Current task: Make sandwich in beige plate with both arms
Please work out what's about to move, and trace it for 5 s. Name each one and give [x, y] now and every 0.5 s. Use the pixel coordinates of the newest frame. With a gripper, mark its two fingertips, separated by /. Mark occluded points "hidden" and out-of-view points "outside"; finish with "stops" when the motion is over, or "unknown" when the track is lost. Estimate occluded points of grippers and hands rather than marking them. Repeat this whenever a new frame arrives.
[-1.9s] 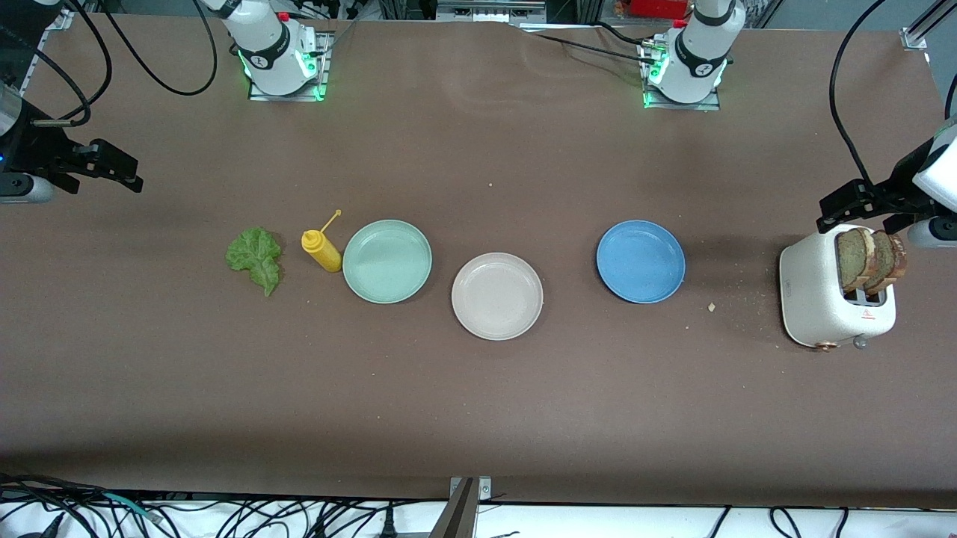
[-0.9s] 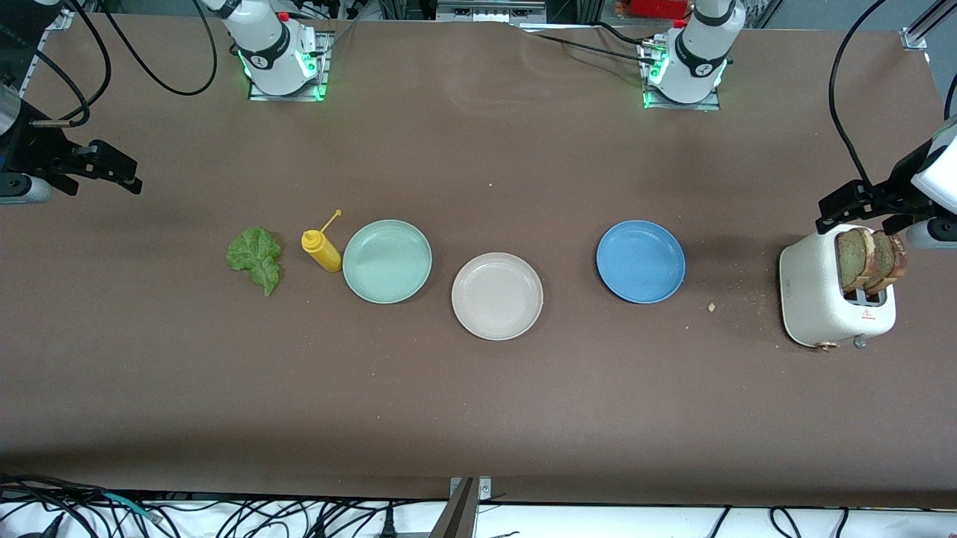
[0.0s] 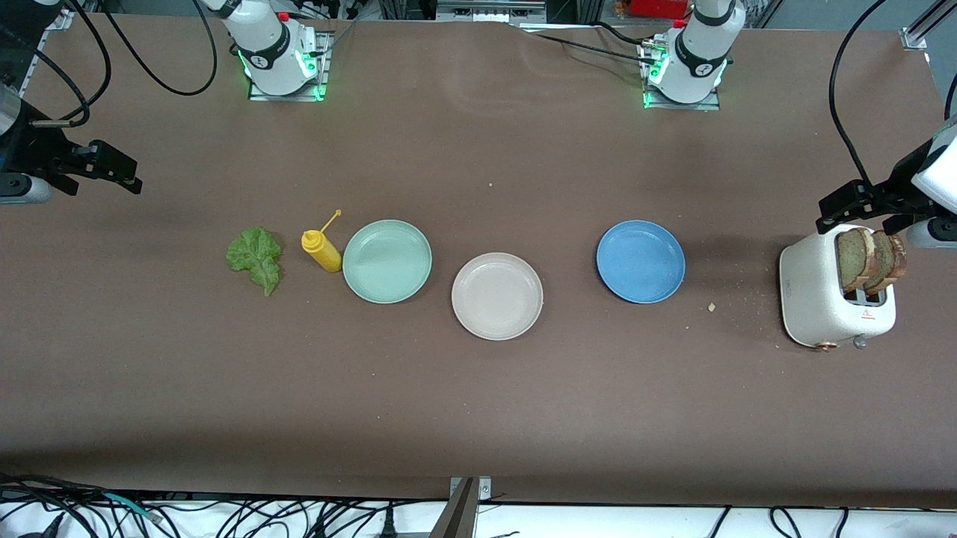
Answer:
robot's left gripper: [821, 227]/[883, 228] [821, 227]/[882, 228] [826, 227]/[888, 228] [827, 230]/[889, 230] [823, 230]/[885, 231] [822, 230]/[884, 231] [820, 230]/[882, 231] [819, 230]/[880, 231] [824, 235]/[884, 235] [839, 246]/[896, 248] [842, 258]/[895, 262]

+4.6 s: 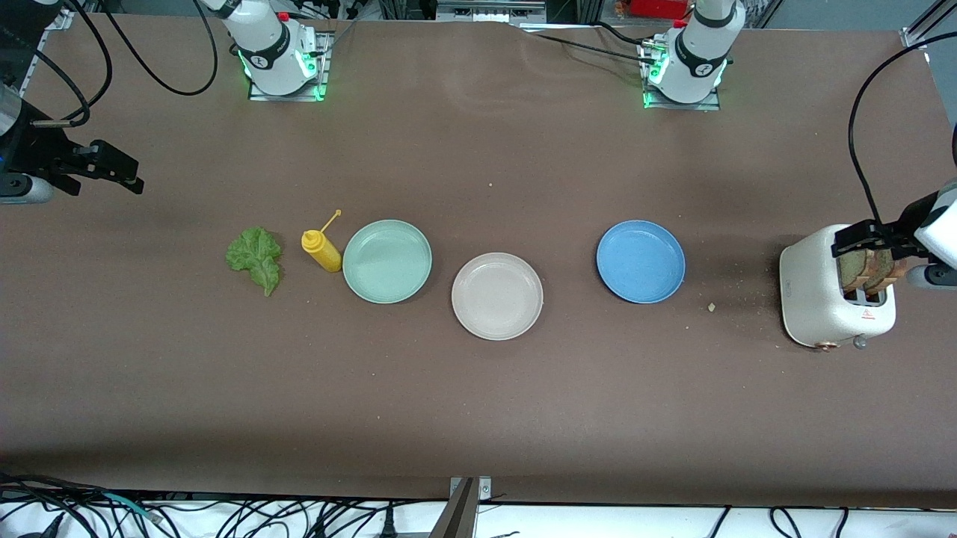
bread slice: [849, 262] [849, 262] [849, 262] [849, 262] [849, 262] [868, 261] [897, 250] [827, 239] [673, 239] [570, 231] [523, 255]
robot's left gripper: [835, 251]/[891, 254] [842, 258]/[895, 262] [845, 259]/[895, 264] [836, 260]/[884, 266] [848, 258]/[869, 261] [878, 262]/[885, 263] [928, 240]/[934, 241] [837, 237]/[842, 239] [681, 242]/[684, 244] [571, 235]/[574, 235] [528, 266]/[531, 267]

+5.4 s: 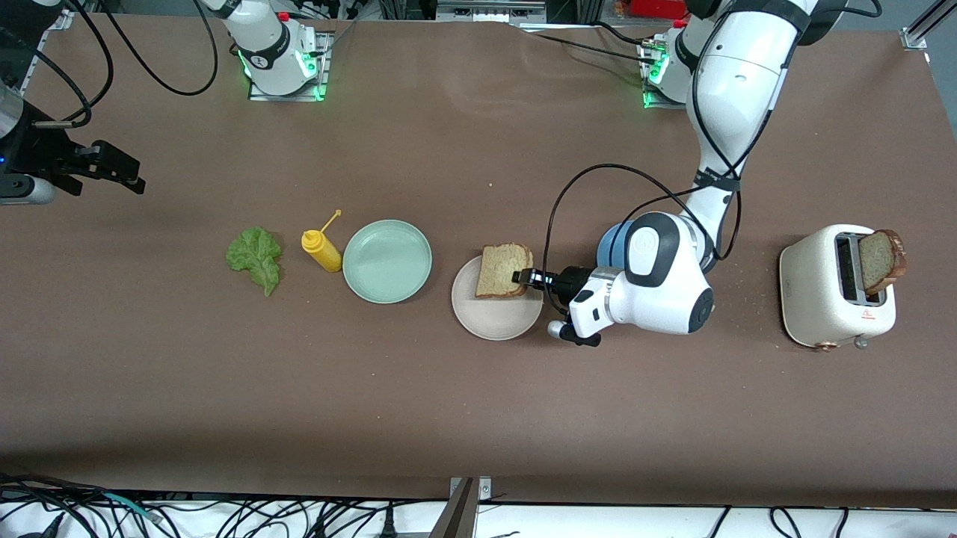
bread slice: [504, 272] [502, 280] [501, 288] [500, 295] [503, 297] stops
robot's left gripper: [513, 275]/[516, 276] [504, 284]/[507, 285] [503, 293]/[508, 294] [498, 293]/[519, 297] [507, 299]/[529, 304] [528, 314]/[555, 318] [565, 333]/[594, 335] [616, 339]/[651, 340] [683, 328]/[724, 331] [738, 309]/[787, 312] [785, 286]/[839, 288]
robot's right gripper: [82, 190]/[139, 189] [82, 190]/[139, 189] [82, 190]/[139, 189] [82, 190]/[139, 189] [82, 190]/[139, 188] [82, 190]/[140, 188] [94, 184]/[150, 182] [125, 207]/[170, 184] [172, 233]/[198, 200] [243, 263]/[251, 224] [279, 270]/[279, 230]

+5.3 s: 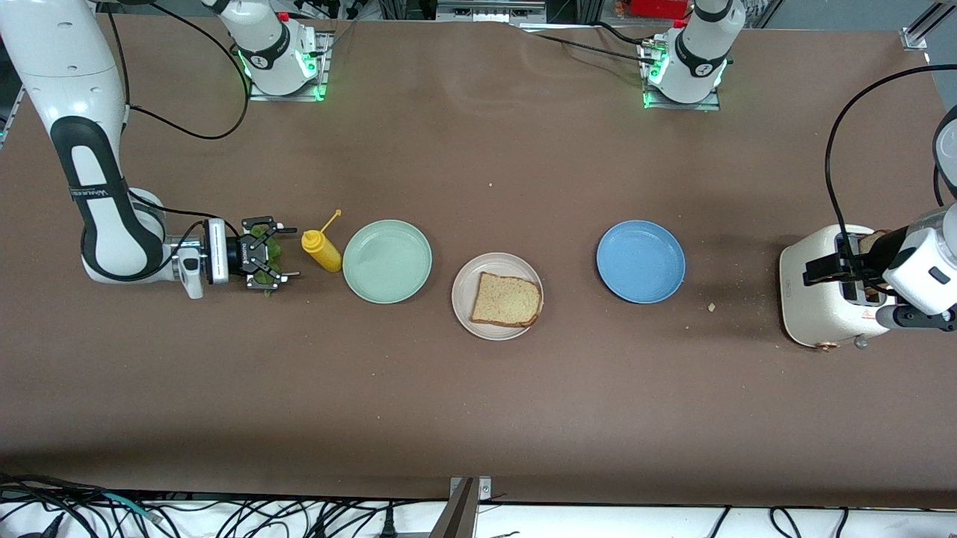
yellow mustard bottle: [321, 251] [321, 251] [321, 251] [324, 250] [334, 257] [345, 267] [357, 276] [393, 272] [421, 260] [415, 260] [405, 264]
robot's left gripper: [807, 279]/[862, 280] [815, 276]/[870, 278] [829, 245]/[884, 248] [828, 206]/[886, 211] [823, 199]/[884, 203] [809, 199]/[868, 204] stops
robot's right gripper: [300, 271]/[296, 232] [309, 268]/[306, 228] [324, 262]/[322, 227] [329, 251]/[329, 242] [318, 260]/[318, 257] [328, 270]/[328, 268] [365, 278]/[366, 276] [404, 279]/[405, 277] [429, 268]/[430, 266] [421, 272]/[421, 270] [411, 272]/[412, 270]

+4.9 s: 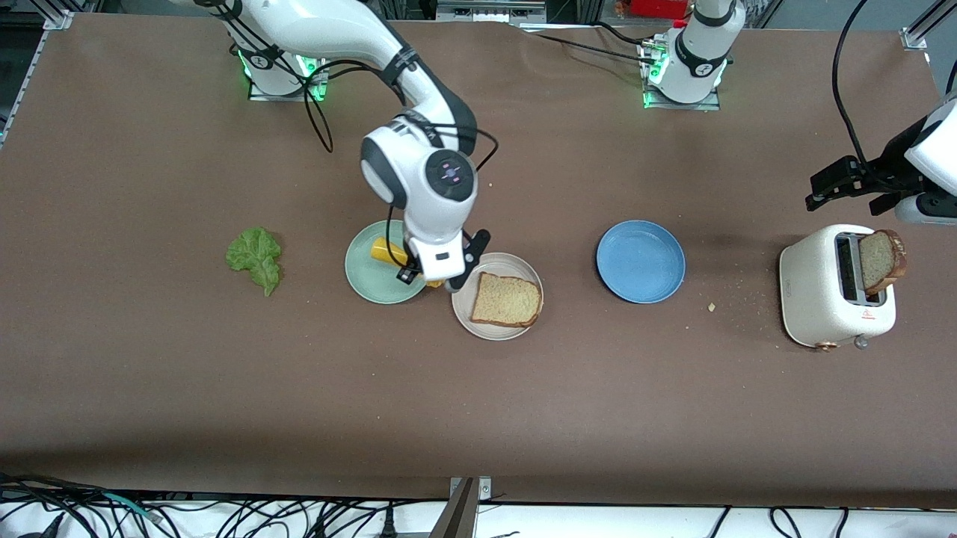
yellow mustard bottle: [407, 262] [398, 276] [355, 274] [317, 265] [314, 257] stops
robot's right gripper: [413, 271]/[414, 270] [404, 274]/[405, 273] [365, 275]/[366, 273] [325, 265]/[325, 263] [321, 254]/[320, 252] [328, 254]/[328, 252] [325, 255]/[325, 253] [324, 261]/[320, 248] [301, 273]/[287, 236] [247, 266]/[236, 223] [194, 272]/[206, 231]

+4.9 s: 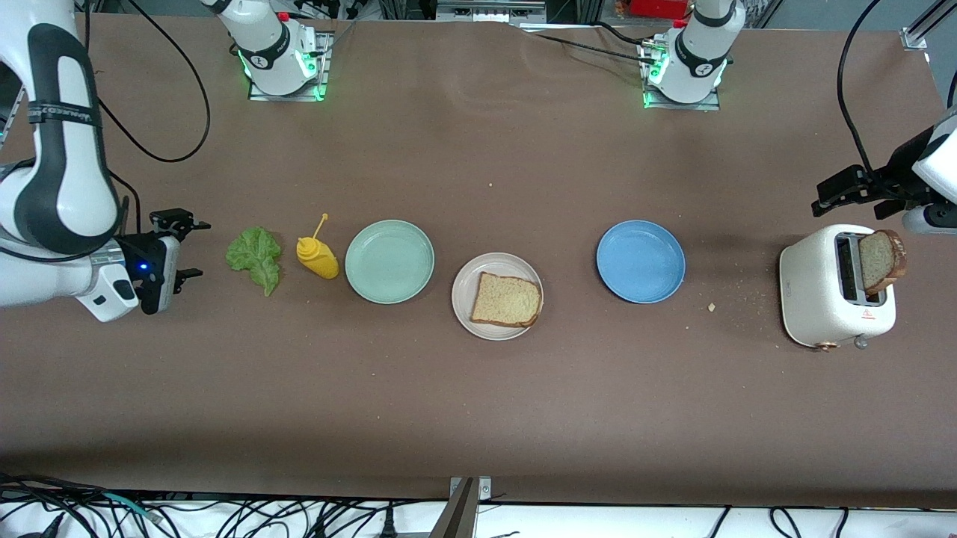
green lettuce leaf: [256, 259] [256, 259] [256, 259] [259, 262] [262, 268] [258, 273] [234, 278] [298, 262] [407, 278] [487, 293] [507, 291]
robot's left gripper: [816, 210]/[874, 213] [816, 210]/[874, 213] [816, 210]/[874, 213] [815, 210]/[873, 213] [815, 210]/[873, 213] [815, 210]/[873, 213] [815, 210]/[872, 213] [815, 211]/[873, 213] [859, 215]/[921, 218] [890, 244]/[947, 250] [894, 260]/[947, 268]
robot's right gripper: [197, 270]/[206, 227] [198, 276]/[224, 246] [233, 263]/[265, 244] [238, 259]/[266, 243] [252, 254]/[262, 248] [256, 251]/[259, 248] [223, 255]/[227, 252] [290, 237]/[295, 235] [410, 257]/[415, 256] [491, 272]/[495, 270] [497, 276]/[509, 269]

